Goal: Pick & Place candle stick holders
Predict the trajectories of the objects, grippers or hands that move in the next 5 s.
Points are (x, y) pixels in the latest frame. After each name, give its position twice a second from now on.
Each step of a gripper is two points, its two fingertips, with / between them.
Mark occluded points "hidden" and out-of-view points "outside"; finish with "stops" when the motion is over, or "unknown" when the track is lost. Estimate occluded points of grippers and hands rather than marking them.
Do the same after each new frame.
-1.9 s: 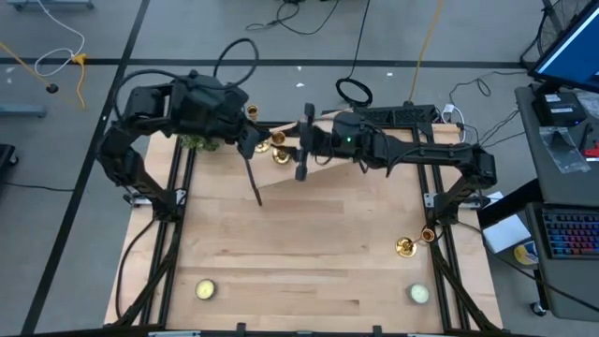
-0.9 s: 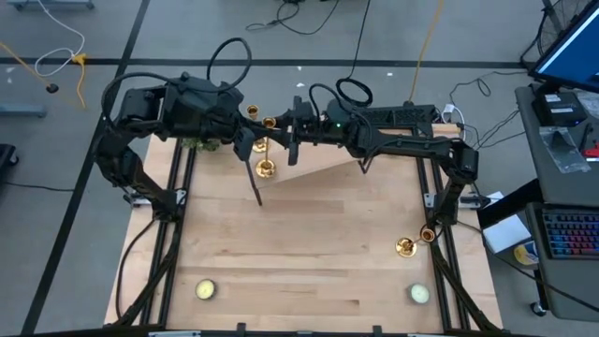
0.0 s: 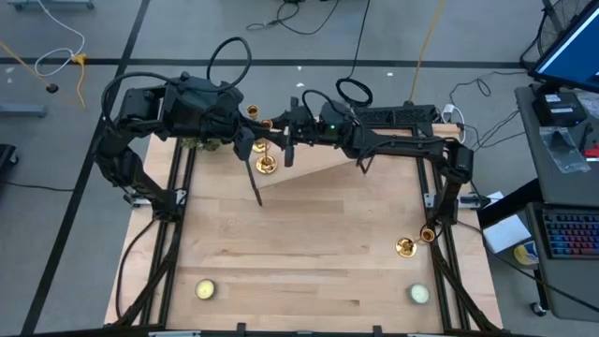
robot's left gripper: (266, 127)/(269, 131) (267, 127)/(269, 131) (267, 127)/(269, 131) (267, 127)/(269, 131) (267, 128)/(270, 131) (267, 128)/(270, 131) (268, 134)/(270, 139) (266, 144)/(268, 149) (266, 150)/(268, 156) (276, 169)/(277, 175) (250, 183)/(250, 189)
robot's right gripper: (259, 128)/(260, 122) (259, 130)/(260, 123) (259, 130)/(260, 123) (258, 132)/(260, 121) (258, 131)/(260, 116) (262, 127)/(265, 107) (307, 145)/(307, 124) (379, 163)/(379, 144) (419, 187)/(418, 171) (426, 188)/(425, 172) (427, 190)/(426, 175)

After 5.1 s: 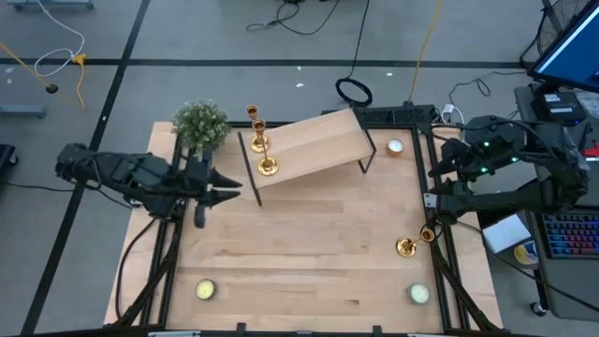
robot's left gripper: (244, 186)/(244, 192) (232, 190)/(232, 195) (229, 190)/(228, 196) (228, 197)/(227, 202) (225, 199)/(223, 205) stops
robot's right gripper: (426, 190)/(426, 176) (420, 196)/(421, 183) (424, 195)/(425, 183) (424, 195)/(425, 182) (412, 201)/(413, 186) (412, 217)/(414, 201) (422, 235)/(425, 220) (428, 235)/(436, 222) stops

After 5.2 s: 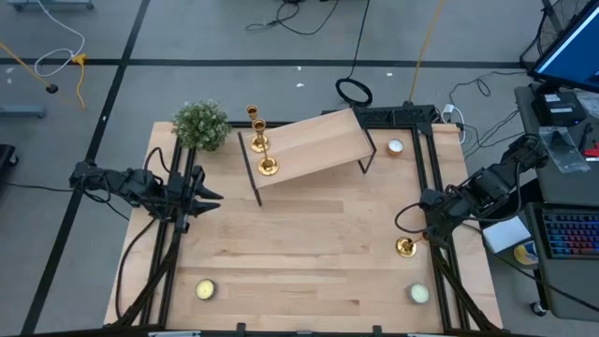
tall gold candlestick holder: (415, 242) (415, 242) (415, 242) (407, 236) (394, 225) (381, 215) (352, 188) (325, 156) (310, 139) stops
robot's left gripper: (224, 200)/(223, 206) (224, 200)/(223, 206) (224, 200)/(223, 206) (224, 200)/(223, 206) (224, 200)/(223, 205) (224, 200)/(223, 205) (224, 200)/(222, 206) (224, 201)/(223, 206) (223, 197)/(221, 202) (218, 190)/(217, 196) (213, 172)/(212, 177)
robot's right gripper: (430, 234)/(436, 220) (429, 233)/(435, 219) (429, 236)/(435, 222) (430, 232)/(433, 226) (430, 228)/(430, 227) (404, 218)/(404, 217) (368, 184)/(368, 183) (343, 152)/(343, 151) (334, 125)/(334, 125) (327, 125)/(327, 125) (329, 128)/(329, 127)

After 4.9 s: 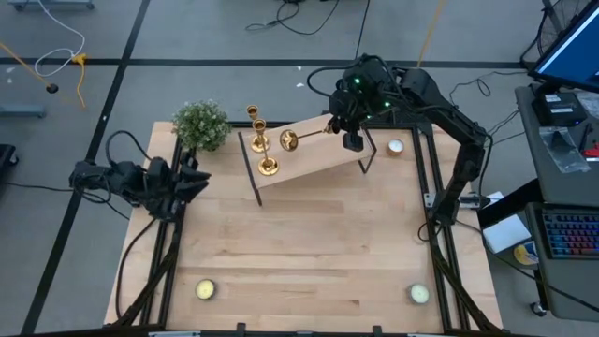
tall gold candlestick holder: (307, 136) (312, 146) (313, 163) (309, 192) (302, 205) (297, 216) (292, 221) (289, 222) (290, 222) (293, 225) (295, 227)
robot's left gripper: (212, 178)/(211, 183) (239, 167)/(239, 172) (279, 175)/(281, 180) (298, 180)/(301, 186) (309, 193)/(311, 198) (309, 201)/(310, 206) (307, 201)/(309, 207) (308, 205)/(309, 210) (314, 203)/(318, 216) (319, 204)/(322, 217) (319, 207)/(321, 218)
robot's right gripper: (328, 126)/(328, 126) (333, 134)/(333, 134) (333, 150)/(333, 149) (329, 178)/(329, 177) (321, 190)/(320, 190) (313, 199)/(313, 199) (309, 203)/(309, 202) (310, 206)/(309, 206) (309, 207)/(309, 207) (313, 210)/(313, 209) (311, 213)/(311, 212)

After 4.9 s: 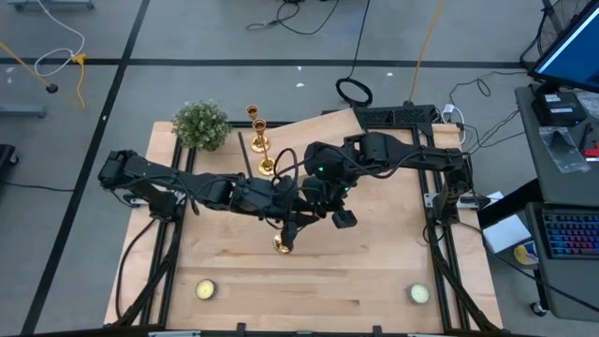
tall gold candlestick holder: (296, 227) (290, 226) (290, 225) (294, 226) (297, 227) (301, 226) (316, 216) (314, 170) (299, 120) (281, 74) (278, 76)
robot's left gripper: (319, 209)/(321, 217) (318, 206)/(321, 220) (317, 212)/(319, 218) (317, 213)/(318, 218) (316, 212)/(317, 216) (316, 211)/(317, 215) (328, 201)/(328, 205) (319, 150)/(320, 155) (301, 94)/(304, 100) (281, 46)/(284, 51) (281, 44)/(282, 47)
robot's right gripper: (312, 213)/(312, 213) (307, 212)/(307, 212) (307, 213)/(306, 211) (308, 213)/(306, 208) (311, 206)/(308, 201) (320, 182)/(319, 176) (341, 159)/(340, 153) (354, 151)/(353, 145) (360, 151)/(359, 145) stops

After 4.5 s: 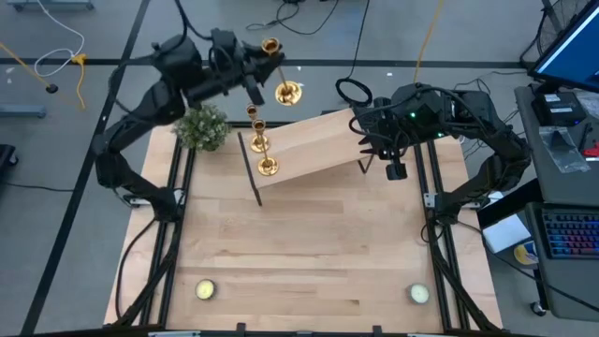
tall gold candlestick holder: (281, 74) (278, 76) (275, 78) (276, 85) (277, 91) (279, 95) (281, 101) (282, 110) (281, 113) stops
robot's left gripper: (281, 46)/(284, 51) (281, 44)/(282, 47) (283, 57)/(282, 59) (282, 66)/(279, 69) (284, 74)/(282, 76) (282, 81)/(279, 83) (288, 87)/(284, 89) (288, 97)/(285, 100) (288, 102)/(284, 104) stops
robot's right gripper: (359, 151)/(358, 145) (359, 151)/(358, 145) (359, 151)/(359, 145) (357, 150)/(356, 143) (354, 147)/(353, 141) (355, 126)/(357, 120) stops

